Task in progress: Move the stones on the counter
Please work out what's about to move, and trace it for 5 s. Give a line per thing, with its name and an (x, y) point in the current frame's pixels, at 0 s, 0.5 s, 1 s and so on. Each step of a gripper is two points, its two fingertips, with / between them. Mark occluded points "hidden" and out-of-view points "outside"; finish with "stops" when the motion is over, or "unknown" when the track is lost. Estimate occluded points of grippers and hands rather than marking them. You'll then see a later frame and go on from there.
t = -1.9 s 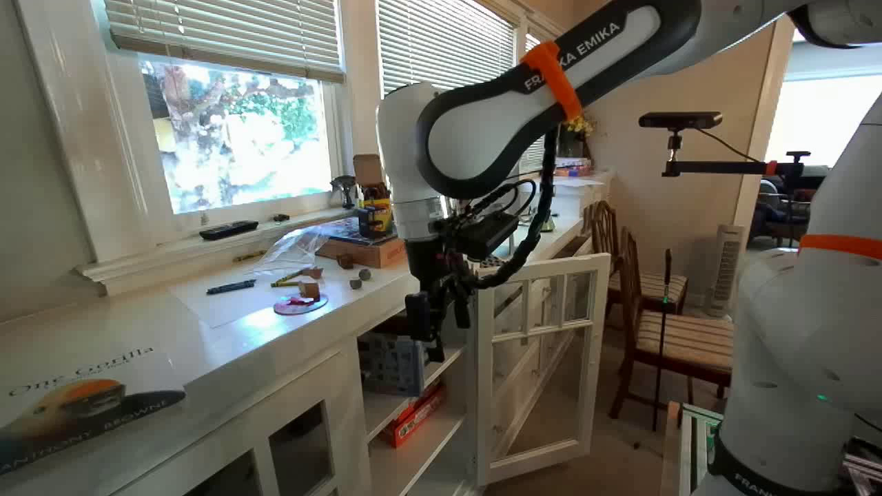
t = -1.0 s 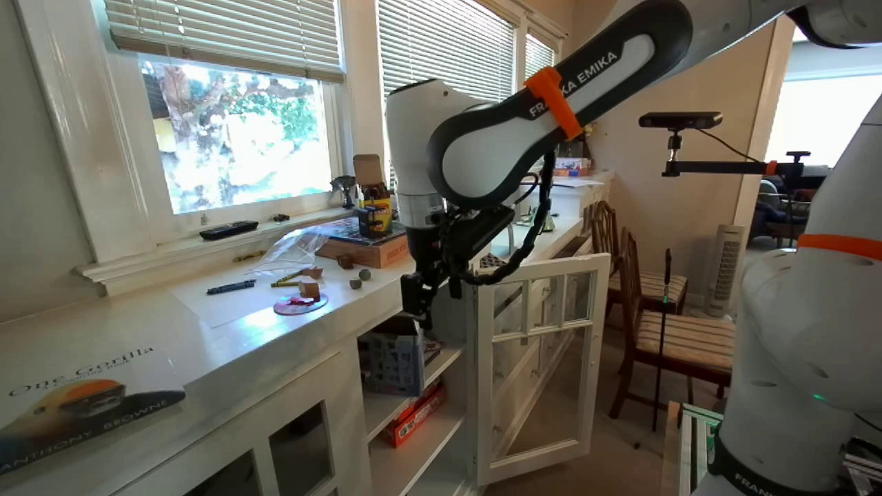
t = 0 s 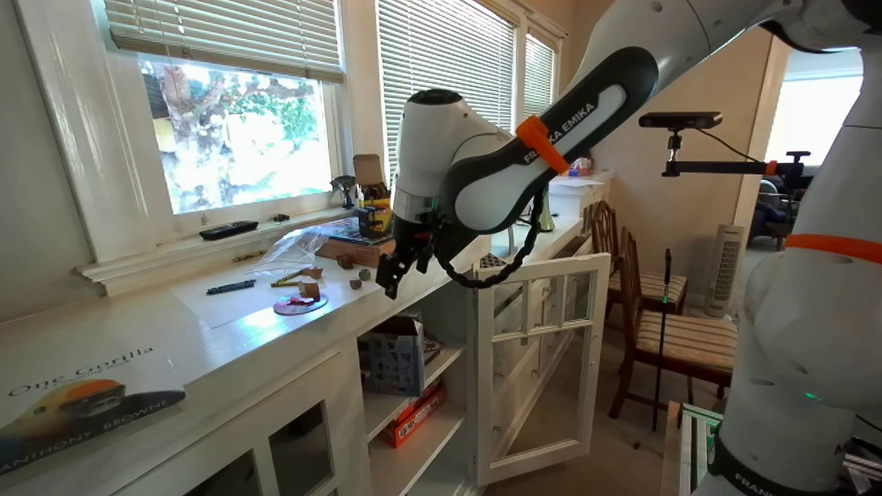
small brown stone: (356, 284) (356, 284) (356, 284) (356, 284) (356, 284) (350, 287) (345, 287) (354, 269) (372, 256) (373, 248) (362, 240)
gripper: (419, 272)/(392, 296) (412, 254)/(382, 271) (401, 269)/(370, 284) (379, 272)/(348, 287) (363, 276)/(344, 286) (353, 283)/(345, 287) (345, 287)/(337, 292) (359, 267)/(352, 271) (378, 255)/(372, 260) (377, 247)/(371, 252) (365, 239)/(358, 243)

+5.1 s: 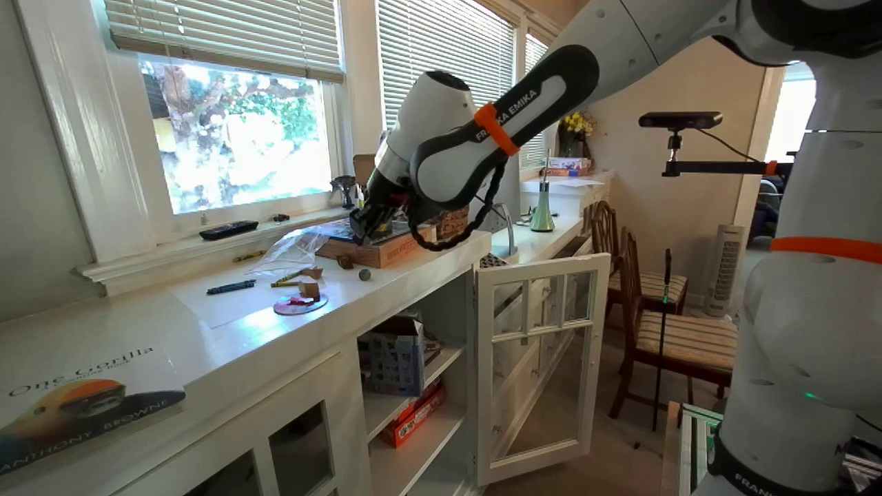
small brown stone: (360, 238) (359, 240) (356, 247) (347, 266) (335, 287) stops
gripper: (364, 239)/(357, 243) (364, 237)/(357, 241) (360, 246)/(353, 250) (354, 265)/(347, 269) (360, 264)/(337, 275) (367, 258)/(336, 271) (381, 256)/(351, 268) (378, 265)/(362, 274) (371, 277)/(371, 277) (370, 266)/(358, 274) (376, 257)/(349, 275)

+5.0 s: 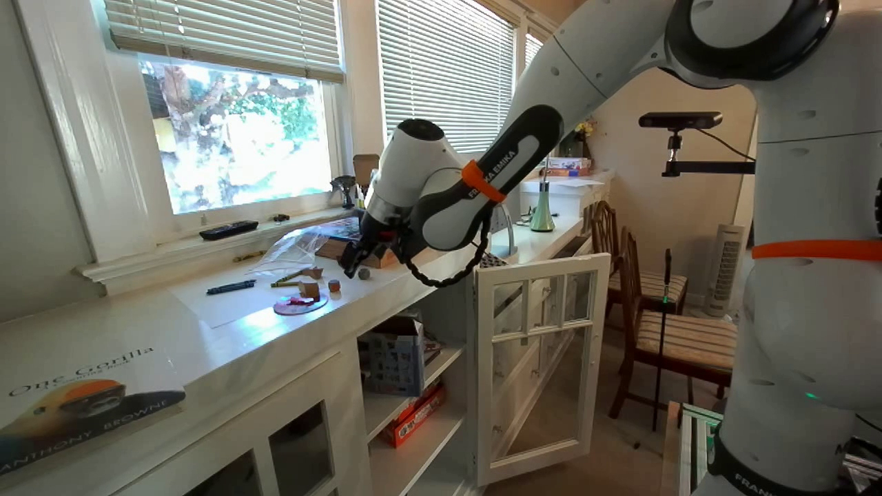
round grey stone: (364, 274) (364, 274) (362, 273) (351, 252) (351, 229) (344, 247) (336, 266) (329, 281) stops
gripper: (376, 257)/(349, 275) (370, 267)/(354, 279) (365, 271)/(359, 276) (358, 250)/(351, 254) (358, 229)/(350, 232) (359, 225)/(351, 229) (365, 221)/(346, 230) (372, 217)/(342, 230) (367, 235)/(333, 245) (385, 245)/(355, 257) (401, 234)/(374, 248)

